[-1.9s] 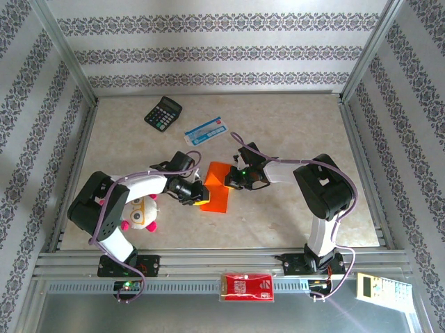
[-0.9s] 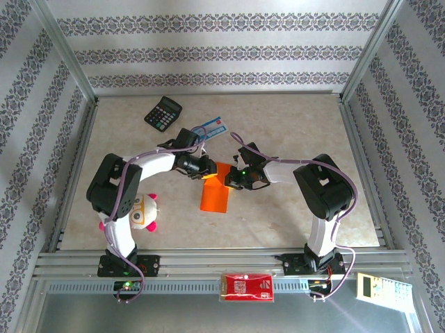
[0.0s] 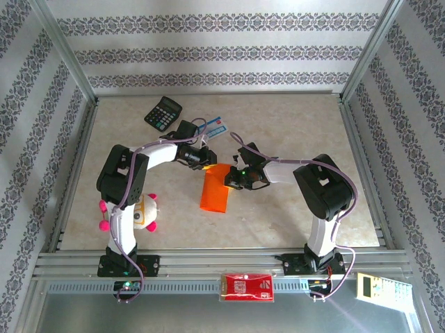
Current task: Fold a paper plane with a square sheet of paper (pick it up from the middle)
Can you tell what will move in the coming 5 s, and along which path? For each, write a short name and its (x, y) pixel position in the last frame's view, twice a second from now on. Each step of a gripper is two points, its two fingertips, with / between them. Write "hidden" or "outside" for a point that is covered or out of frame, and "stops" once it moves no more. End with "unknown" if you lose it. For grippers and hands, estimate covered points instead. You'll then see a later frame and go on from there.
orange folded paper: (216, 188) (216, 189) (216, 189) (217, 188) (217, 188) (216, 187) (216, 187) (217, 189) (218, 191) (219, 193) (221, 196)
robot's left gripper: (213, 166)/(217, 164) (211, 166)/(215, 164) (210, 166)/(214, 164) (210, 178)/(213, 177) (210, 189)/(211, 189) (207, 194)/(208, 194) (207, 195)/(207, 194) (205, 197)/(206, 197) (205, 197)/(205, 197) (209, 204)/(210, 204) (210, 206)/(210, 206)
robot's right gripper: (226, 186)/(226, 186) (226, 186)/(226, 186) (226, 186)/(226, 186) (226, 186)/(226, 186) (226, 186)/(226, 186) (226, 186)/(226, 186) (226, 186)/(226, 186) (226, 185)/(226, 185) (226, 185)/(226, 185) (235, 183)/(238, 184) (216, 189)/(217, 190)

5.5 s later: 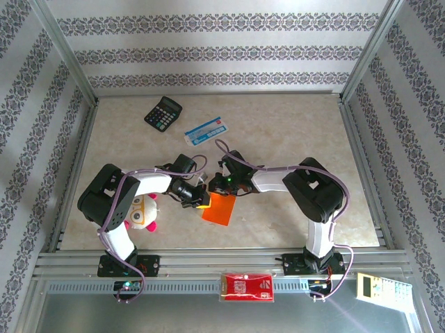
robot's left gripper: (210, 207)/(210, 206) (209, 207)/(210, 207) (209, 207)/(210, 207) (209, 207)/(210, 207) (209, 208)/(209, 208) (209, 209)/(209, 209) (208, 210)/(209, 209) (212, 196)/(213, 196) (212, 198)/(213, 198) (208, 206)/(209, 206) (206, 215)/(206, 215)
robot's right gripper: (209, 190)/(211, 190) (213, 188)/(213, 189) (215, 184)/(215, 184) (219, 178)/(219, 179) (229, 167)/(229, 167) (218, 181)/(218, 181) (215, 185)/(215, 185) stops

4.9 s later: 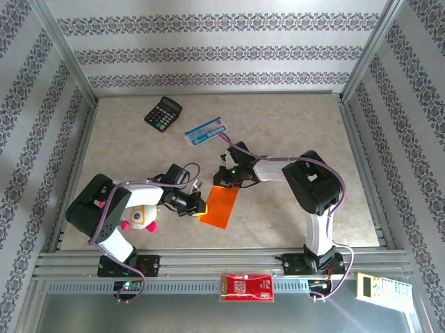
robot's left gripper: (206, 213)/(207, 213) (203, 220)/(204, 220) (199, 225)/(199, 225) (201, 205)/(206, 202) (213, 188)/(217, 186) (213, 193)/(216, 192) stops
robot's right gripper: (215, 184)/(215, 184) (214, 184)/(214, 184) (212, 183)/(212, 183) (213, 179)/(216, 179) (243, 186)/(253, 186) (235, 191)/(245, 191) (223, 214)/(233, 214) (223, 214)/(233, 215) (220, 211)/(230, 212) (219, 209)/(229, 209) (219, 204)/(230, 205)

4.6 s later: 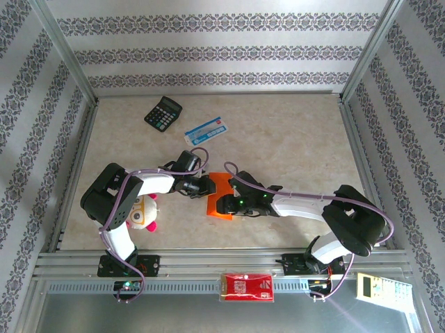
robot's left gripper: (213, 193)/(216, 192) (213, 193)/(216, 192) (213, 193)/(216, 193) (213, 193)/(216, 192) (213, 193)/(217, 192) (214, 196)/(226, 201) (224, 207)/(235, 218) (226, 209)/(233, 216) (226, 209)/(236, 219) (227, 212)/(231, 216) (229, 212)/(231, 214)
robot's right gripper: (219, 208)/(229, 209) (220, 203)/(231, 204) (221, 198)/(231, 199) (226, 191)/(231, 194) (230, 192)/(230, 192) stops

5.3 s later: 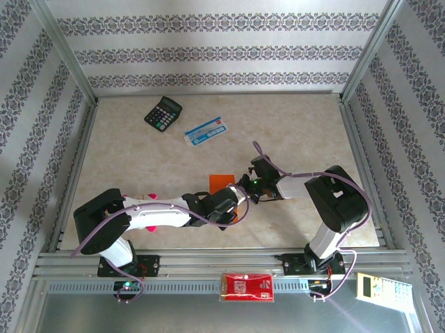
robot's left gripper: (230, 213)/(230, 213) (232, 215)/(232, 215) (232, 215)/(232, 216) (226, 214)/(226, 214) (222, 209)/(223, 209) (220, 207)/(220, 207) stops
robot's right gripper: (231, 194)/(231, 194) (236, 185)/(240, 189) (232, 184)/(235, 187) (230, 190)/(233, 192) stops

